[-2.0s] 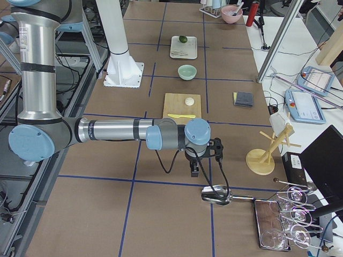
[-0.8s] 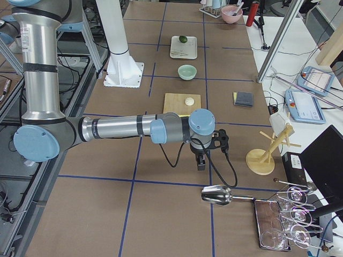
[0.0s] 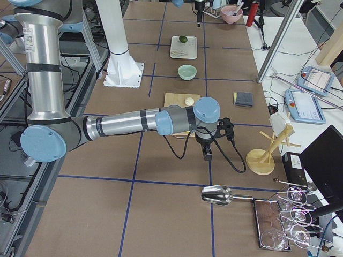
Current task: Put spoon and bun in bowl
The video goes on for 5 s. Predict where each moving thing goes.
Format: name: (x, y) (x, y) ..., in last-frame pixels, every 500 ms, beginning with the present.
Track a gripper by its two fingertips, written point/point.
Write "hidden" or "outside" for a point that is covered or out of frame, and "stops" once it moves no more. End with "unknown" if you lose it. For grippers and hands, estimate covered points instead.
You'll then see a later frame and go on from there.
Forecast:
white spoon: (180, 53) (180, 53) (180, 53) (180, 53) (180, 53) (180, 53) (180, 53) (180, 52) (184, 49) (189, 44) (191, 43)
robot's left gripper: (199, 21)/(198, 26) (192, 35)/(192, 41) (186, 44)/(187, 50) (184, 48)/(185, 53) (183, 50)/(183, 55) (181, 51)/(182, 56) (181, 52)/(181, 56) (181, 53)/(181, 54) (185, 50)/(185, 51) (193, 43)/(193, 44) (194, 43)/(194, 44)
robot's right gripper: (202, 138)/(206, 157) (206, 121)/(207, 137) (205, 108)/(205, 123) (203, 100)/(203, 115) (202, 98)/(202, 112) (202, 98)/(201, 112) (202, 96)/(202, 110) (202, 96)/(202, 110) (200, 96)/(200, 109) (196, 93)/(196, 105) (192, 90)/(192, 100)

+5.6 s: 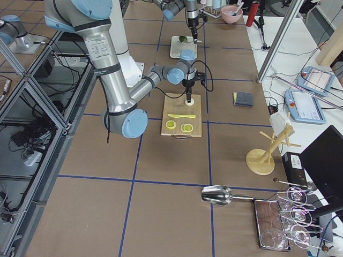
white round bun: (189, 101) (189, 101) (190, 100) (191, 99) (193, 96) (194, 92) (194, 88) (195, 82) (194, 75) (191, 70) (190, 68)
white spoon: (193, 42) (193, 42) (195, 44) (197, 47) (199, 48) hidden hidden hidden (192, 71) stops
robot's left gripper: (194, 43)/(195, 44) (194, 43)/(195, 44) (195, 42)/(195, 43) (198, 45)/(198, 46) (200, 54)/(201, 54) (198, 64)/(198, 65) (194, 66)/(195, 67) (192, 60)/(195, 62) (196, 49)/(197, 53) (200, 37)/(201, 41) (204, 26)/(203, 31)
robot's right gripper: (189, 93)/(189, 102) (189, 96)/(189, 105) (189, 97)/(189, 105) (190, 100)/(190, 102) (192, 96)/(192, 97) (194, 91)/(194, 92) (194, 88)/(194, 89) (195, 83)/(195, 84) (192, 72)/(192, 73) (191, 69)/(191, 70) (190, 67)/(190, 68)

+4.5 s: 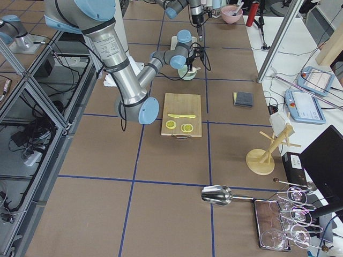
white round bun: (191, 70) (190, 68) (189, 67) (189, 67) (188, 66) (184, 70) stops
robot's left gripper: (200, 38)/(200, 42) (203, 26)/(203, 31) (207, 17)/(205, 23) (208, 10)/(206, 16) (208, 6)/(206, 13) (209, 3)/(206, 10) outside/(204, 2) outside/(198, 0) outside stops
robot's right gripper: (191, 69)/(191, 71) (190, 67)/(190, 68) (190, 64)/(190, 68) (190, 57)/(189, 68) (189, 56)/(188, 66) (189, 56)/(188, 66) (190, 58)/(189, 68) (193, 72)/(196, 81) (197, 94)/(201, 105) (194, 126)/(200, 140) (189, 160)/(194, 178)

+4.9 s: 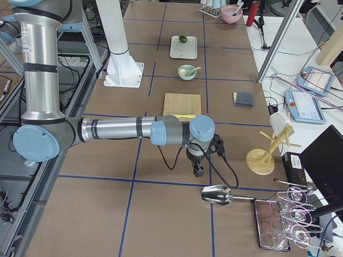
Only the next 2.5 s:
robot's right gripper: (190, 154)/(196, 172) (189, 165)/(194, 184) (191, 163)/(193, 183) stops

